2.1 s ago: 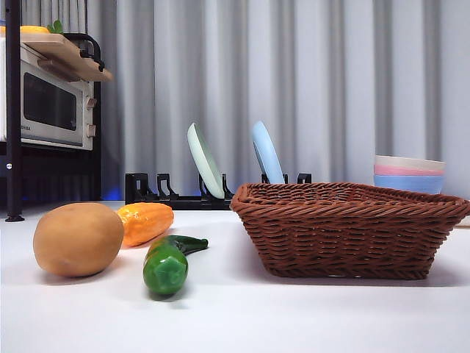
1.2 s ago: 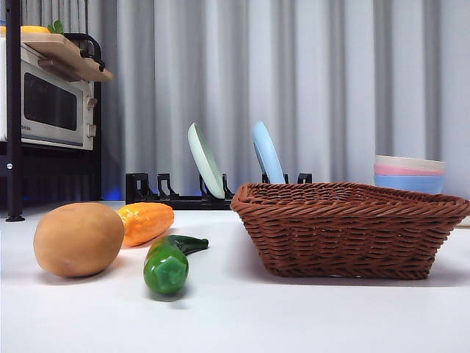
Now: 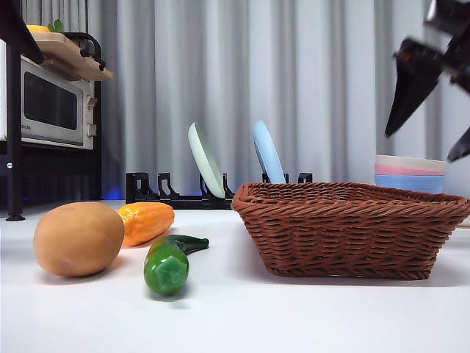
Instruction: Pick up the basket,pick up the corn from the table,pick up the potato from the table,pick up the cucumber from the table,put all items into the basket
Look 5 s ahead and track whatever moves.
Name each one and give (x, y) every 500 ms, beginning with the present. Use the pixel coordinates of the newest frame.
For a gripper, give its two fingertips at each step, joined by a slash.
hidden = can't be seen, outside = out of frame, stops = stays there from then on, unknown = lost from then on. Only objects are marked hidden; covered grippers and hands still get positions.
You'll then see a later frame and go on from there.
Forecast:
brown wicker basket: (350, 229) (350, 229) (363, 174) (371, 78) (371, 76) (345, 136) (272, 131) (275, 132) (288, 133) (304, 133) (305, 133)
yellow corn cob: (141, 224) (141, 224) (141, 224) (141, 224) (146, 224) (136, 13) (232, 64) (252, 125) (265, 134) (282, 136) (283, 136)
tan potato: (79, 240) (79, 240) (79, 240) (79, 240) (79, 240) (79, 240) (79, 240) (79, 240) (79, 240) (79, 240) (61, 237)
left gripper: (0, 85)/(43, 61) (0, 86)/(42, 63) (42, 106)/(84, 74) (123, 181)/(169, 169) (137, 213)/(166, 215) (123, 9)/(155, 1) (213, 51)/(257, 46) (240, 104)/(285, 99) outside (28, 156)/(105, 142) (21, 231)/(108, 226)
right gripper: (387, 135)/(449, 160) (381, 190)/(411, 196) (389, 132)/(400, 130) (417, 29)/(426, 29) (421, 26)/(430, 25) (374, 93)/(383, 92) (312, 97)/(321, 96) (315, 99)/(324, 97) (327, 100)/(336, 98) (343, 101)/(352, 100) (344, 101)/(353, 100)

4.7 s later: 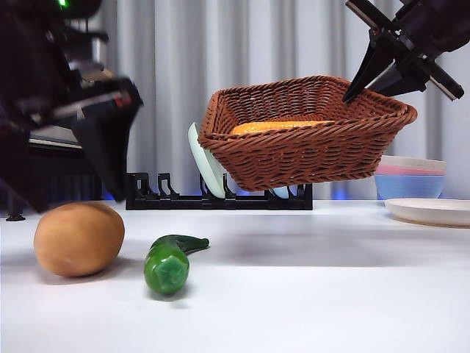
brown wicker basket: (305, 133) (304, 133) (275, 132) (258, 131) (273, 132) (302, 128) (326, 120) (327, 115) (300, 110) (267, 113) (248, 156)
yellow corn cob: (283, 136) (282, 136) (252, 132) (235, 131) (251, 133) (282, 132) (306, 126) (307, 120) (278, 113) (242, 110) (223, 149)
tan potato: (79, 240) (52, 234) (152, 106) (219, 61) (241, 112) (272, 112) (296, 106) (296, 100) (268, 92) (237, 89) (226, 129)
green cucumber: (170, 262) (170, 262) (170, 262) (170, 262) (170, 262) (170, 262) (170, 262) (147, 192) (158, 58) (191, 51) (202, 105)
left gripper: (43, 211)/(120, 201) (11, 240)/(102, 239) (122, 113)/(191, 102) (195, 54)/(253, 31) (123, 61)/(179, 38) (52, 100)/(109, 90) (136, 240)/(200, 231) (118, 196)/(167, 201) outside outside (173, 66)/(217, 51)
right gripper: (344, 101)/(353, 100) (344, 101)/(353, 100) (316, 97)/(325, 96) (301, 95)/(310, 94) (314, 97)/(323, 95) (343, 95)/(352, 93) (366, 88)/(375, 86) (367, 83)/(375, 81) (341, 77)/(350, 75) (310, 76)/(319, 75) (296, 116)/(305, 115)

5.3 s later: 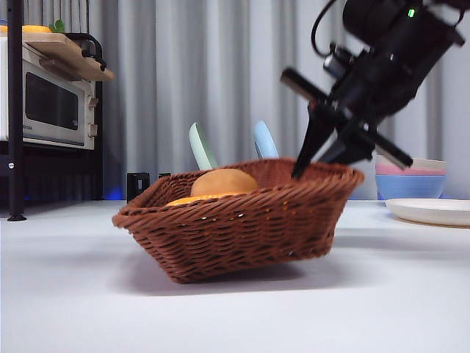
brown wicker basket: (239, 219) (245, 231) stops
yellow corn cob: (219, 213) (229, 220) stops
tan potato: (225, 194) (231, 205) stops
right gripper: (293, 177)/(303, 176) (301, 136)/(356, 161) (357, 6)/(401, 18) outside outside outside outside outside outside outside outside

